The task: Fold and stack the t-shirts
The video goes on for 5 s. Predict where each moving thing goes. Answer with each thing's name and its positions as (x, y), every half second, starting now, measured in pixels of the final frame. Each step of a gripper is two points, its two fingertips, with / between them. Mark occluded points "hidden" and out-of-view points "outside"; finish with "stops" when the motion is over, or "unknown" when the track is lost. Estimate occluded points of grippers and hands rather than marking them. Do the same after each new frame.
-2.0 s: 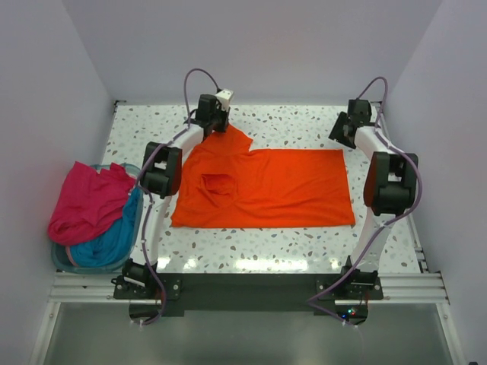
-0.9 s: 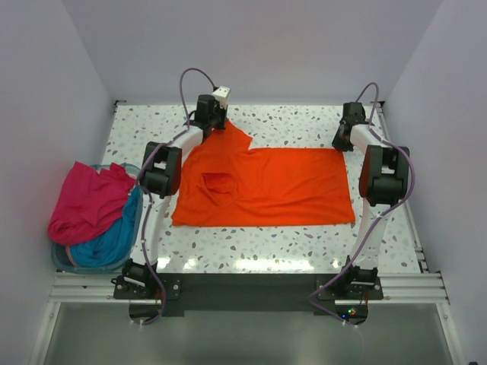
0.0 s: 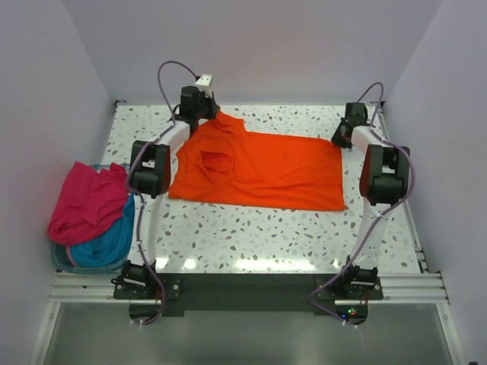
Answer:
orange t-shirt: (255, 166) (255, 166) (256, 173) (256, 180) stops
robot's left gripper: (219, 106)/(219, 106) (213, 102)/(213, 102) (204, 124)/(204, 124) (192, 141)/(192, 141) (181, 175)/(190, 171) (189, 164)/(195, 160) (202, 170)/(214, 163) (220, 157)/(231, 155) (225, 167)/(231, 167) (223, 171)/(224, 171) (222, 177)/(223, 177)
robot's right gripper: (337, 142)/(337, 142) (343, 141)/(343, 141) (343, 153)/(343, 153) (344, 166)/(344, 166) (336, 176)/(345, 183) (311, 157)/(321, 162) (301, 163)/(312, 166) (303, 167)/(314, 170) (304, 170)/(315, 173) stops

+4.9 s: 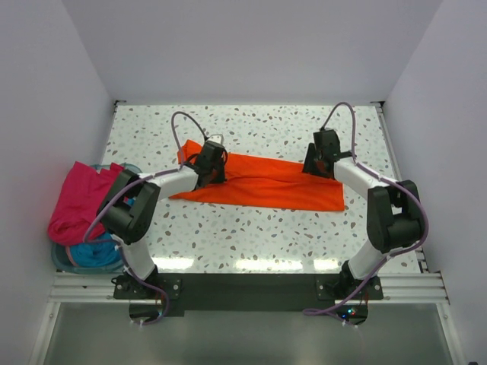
robot's left gripper: (222, 177)/(223, 177) (222, 177)/(222, 177) (222, 177)/(222, 177) (222, 177)/(223, 177) (221, 175)/(221, 175) (210, 191)/(221, 190) (208, 163)/(216, 160) (207, 179)/(212, 178) (210, 189)/(212, 188) (209, 192)/(214, 190) (200, 177)/(203, 176)
robot's right gripper: (306, 169)/(317, 172) (315, 170)/(328, 174) (333, 172)/(345, 178) (339, 180)/(339, 180) (342, 182)/(342, 182) (339, 186)/(345, 190) (313, 169)/(319, 171) (310, 175)/(317, 177) stops

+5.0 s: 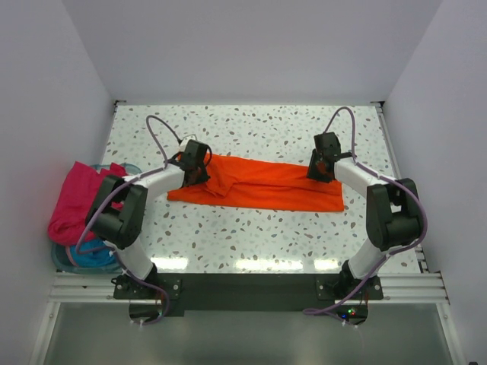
orange t-shirt: (256, 182) (256, 182) (259, 178) (257, 174) (234, 175) (234, 175) (234, 175) (234, 175) (234, 175) (234, 182) (232, 171)
robot's left gripper: (201, 178)/(203, 177) (203, 187)/(205, 186) (204, 196)/(207, 195) (202, 162)/(203, 161) (211, 123)/(227, 119) (200, 114)/(215, 109) (195, 216)/(205, 212) (203, 236)/(216, 233) (213, 239)/(221, 237) (220, 249)/(220, 249) (221, 222)/(221, 222)
robot's right gripper: (310, 177)/(317, 178) (309, 177)/(316, 179) (309, 177)/(316, 179) (305, 188)/(311, 191) (234, 212)/(247, 216) (250, 202)/(262, 203) (259, 239)/(270, 237) (259, 238)/(270, 236) (261, 240)/(268, 239) (267, 249)/(267, 249) (257, 215)/(257, 215)

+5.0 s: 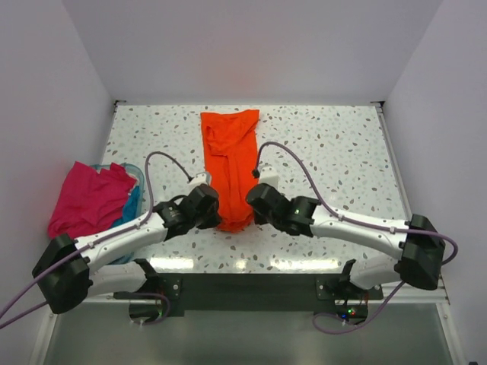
orange t-shirt: (231, 170) (232, 160) (231, 156) (231, 155) (231, 155) (233, 154) (233, 154) (233, 154) (233, 154) (233, 154) (241, 183)
robot's left gripper: (220, 218)/(220, 218) (216, 173)/(216, 173) (202, 162)/(215, 154) (217, 158)/(219, 157) (215, 159)/(216, 158) (213, 154)/(215, 153) (205, 148)/(214, 143) (204, 201)/(216, 196) (210, 202)/(219, 197) (215, 198)/(215, 198) (219, 219)/(219, 219)
robot's right gripper: (257, 210)/(257, 210) (257, 166)/(257, 166) (248, 145)/(260, 145) (253, 151)/(258, 151) (240, 154)/(244, 154) (250, 150)/(254, 150) (253, 148)/(263, 150) (264, 191)/(275, 193) (260, 191)/(269, 194) (261, 192)/(262, 192) (267, 218)/(267, 218)

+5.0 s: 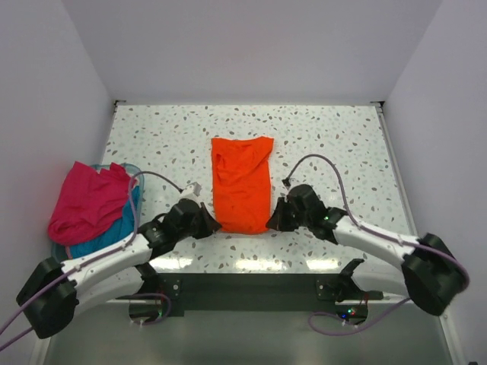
orange t-shirt: (242, 185) (244, 180) (245, 173) (244, 161) (244, 161) (244, 161) (244, 161) (256, 156) (303, 134) (323, 130) (328, 131)
robot's left gripper: (220, 225)/(220, 225) (221, 199)/(221, 199) (220, 154)/(220, 154) (208, 139)/(223, 131) (217, 141)/(228, 137) (223, 167)/(234, 164) (221, 171)/(231, 167) (220, 168)/(230, 165) (217, 170)/(228, 168) (215, 169)/(226, 168) (210, 168)/(222, 167)
robot's right gripper: (268, 224)/(268, 224) (275, 199)/(275, 199) (274, 156)/(274, 156) (264, 132)/(279, 136) (264, 147)/(281, 149) (259, 155)/(273, 155) (260, 158)/(262, 158) (270, 151)/(271, 151) (324, 132)/(325, 132) (346, 123)/(366, 118) (314, 105)/(323, 107)

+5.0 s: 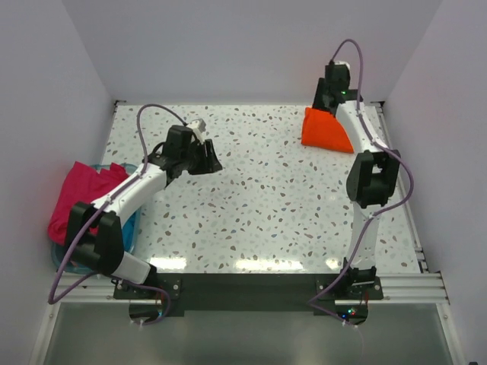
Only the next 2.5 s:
orange t-shirt: (328, 131) (335, 129) (351, 126) (355, 125) stops
robot's left gripper: (210, 168)/(222, 167) (208, 171)/(219, 169) (208, 170)/(220, 168) (203, 167)/(216, 165) (184, 163)/(197, 159) (179, 180)/(192, 176)
robot's right gripper: (318, 105)/(328, 106) (307, 132)/(314, 135) (329, 132)/(335, 136) (319, 129)/(333, 137) (278, 131)/(295, 135) (286, 185)/(305, 187)

